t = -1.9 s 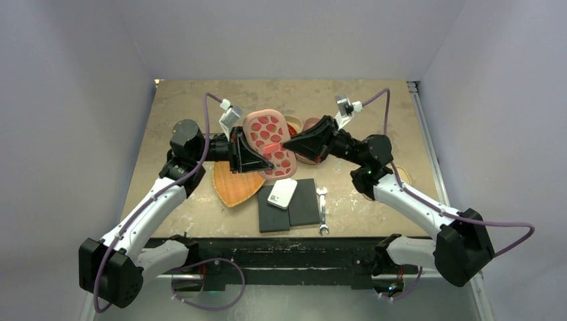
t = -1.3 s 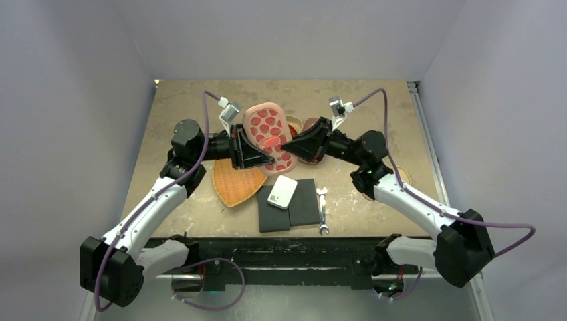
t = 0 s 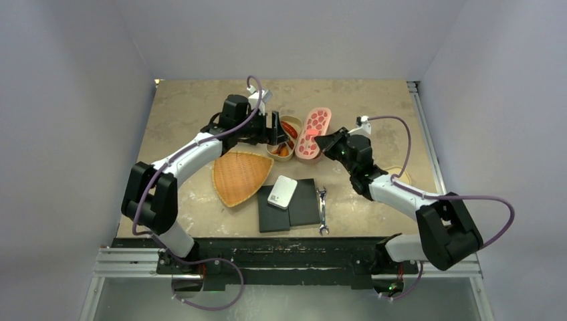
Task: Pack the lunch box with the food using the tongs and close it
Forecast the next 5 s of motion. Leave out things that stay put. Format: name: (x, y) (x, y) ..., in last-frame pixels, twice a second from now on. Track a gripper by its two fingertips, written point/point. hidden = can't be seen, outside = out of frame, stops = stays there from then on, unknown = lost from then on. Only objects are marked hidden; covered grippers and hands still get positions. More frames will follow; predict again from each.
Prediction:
pink patterned lid: (314, 133) (330, 126) (344, 123) (349, 123) (348, 125) (347, 127) (347, 129) (350, 129) (351, 129) (347, 134) (338, 142)
pink lunch box with food: (310, 141) (310, 140) (312, 139) (313, 138) (312, 137) (311, 138) (309, 145) (309, 154) (306, 157) (305, 155) (306, 152)
robot's left gripper: (274, 135)/(289, 139) (291, 148)/(302, 150) (292, 159)/(306, 159) (287, 154)/(302, 153) (287, 147)/(301, 145) (291, 144)/(294, 144) (292, 148)/(293, 148) (288, 154)/(290, 155) (284, 157)/(285, 157) stops
robot's right gripper: (318, 137)/(319, 138) (334, 131)/(335, 132) (351, 126)/(353, 127) (353, 130)/(354, 131) (351, 131)/(353, 131) (351, 133)/(352, 133) (351, 136)/(352, 137) (352, 136)/(353, 137) (354, 136)/(355, 137) (349, 141)/(351, 142) (343, 147)/(344, 148)

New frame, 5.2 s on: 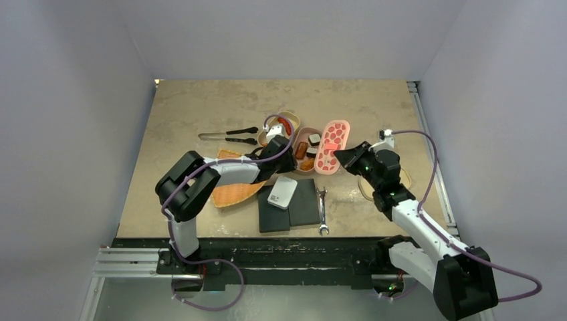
pink patterned lid: (332, 147) (322, 147) (316, 147) (311, 147) (307, 148) (306, 149) (304, 148) stops
robot's left gripper: (288, 164)/(296, 163) (280, 151)/(294, 149) (285, 149)/(301, 150) (281, 152)/(296, 153) (281, 154)/(295, 155) (283, 158)/(295, 158) (285, 160)/(296, 160) (284, 154)/(295, 154) stops
robot's right gripper: (336, 152)/(338, 152) (327, 151)/(328, 152) (315, 150)/(316, 150) (311, 150)/(312, 151) (312, 151)/(313, 152) (311, 151)/(312, 152) (308, 152)/(309, 153) stops

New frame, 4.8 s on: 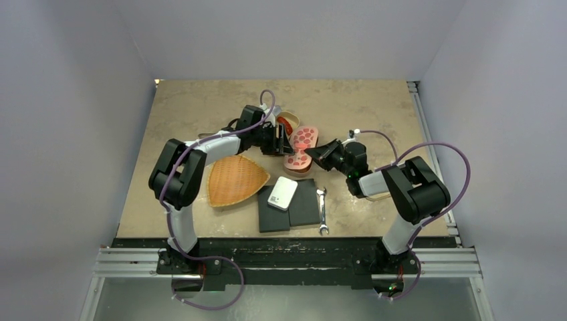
robot's right gripper: (306, 150)/(306, 151) (305, 149)/(306, 150) (305, 149)/(305, 150) (305, 149)/(306, 150) (306, 151)/(306, 152) (305, 151)/(306, 152) (306, 149)/(310, 154) (311, 143)/(319, 149) (310, 151)/(316, 155) stops

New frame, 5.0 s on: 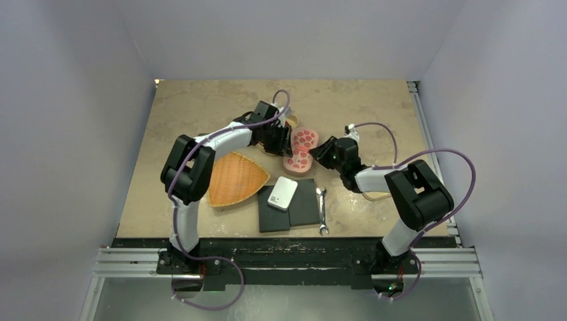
robot's left gripper: (284, 155)/(292, 156) (287, 155)/(297, 157) (288, 156)/(300, 160) (285, 148)/(300, 154) (287, 150)/(302, 156) (282, 154)/(297, 158) (281, 153)/(296, 157) (281, 151)/(296, 155) (289, 139)/(304, 143) (301, 142)/(315, 147) (303, 144)/(317, 149)
robot's right gripper: (310, 153)/(314, 155) (311, 155)/(314, 157) (314, 161)/(317, 162) (322, 147)/(329, 151) (318, 157)/(325, 160) (312, 165)/(318, 167) (304, 169)/(309, 171) (307, 162)/(315, 165) (333, 142)/(343, 146) (332, 150)/(342, 154) (332, 151)/(343, 156)

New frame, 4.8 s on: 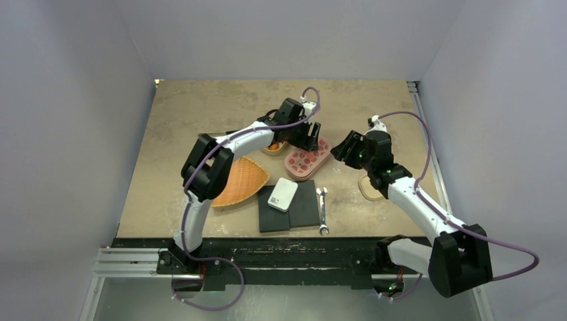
robot's left gripper: (304, 143)/(318, 149) (300, 143)/(315, 149) (297, 155)/(312, 161) (293, 155)/(309, 162) (290, 159)/(300, 164) (292, 161)/(299, 164) (292, 161)/(299, 165) (289, 160)/(300, 165) (288, 160)/(300, 166) stops
robot's right gripper: (332, 150)/(343, 154) (330, 154)/(343, 159) (328, 157)/(340, 161) (321, 160)/(334, 165) (316, 162)/(325, 166) stops

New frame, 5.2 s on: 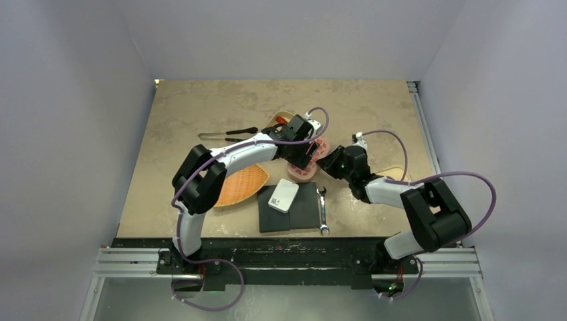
robot's left gripper: (292, 160)/(305, 169) (289, 155)/(305, 162) (298, 140)/(313, 145) (300, 143)/(313, 147) (301, 144)/(313, 149) (301, 142)/(315, 147) (294, 136)/(313, 143) (282, 161)/(300, 168) (285, 162)/(300, 168) (287, 168)/(300, 172) (288, 169)/(300, 173)
robot's right gripper: (317, 163)/(320, 164) (326, 150)/(336, 155) (329, 149)/(340, 154) (324, 148)/(332, 151) (325, 150)/(330, 153) (326, 150)/(330, 152) (322, 143)/(333, 148) (310, 160)/(323, 164) (310, 171)/(321, 175) (308, 172)/(316, 175) (310, 169)/(322, 174)

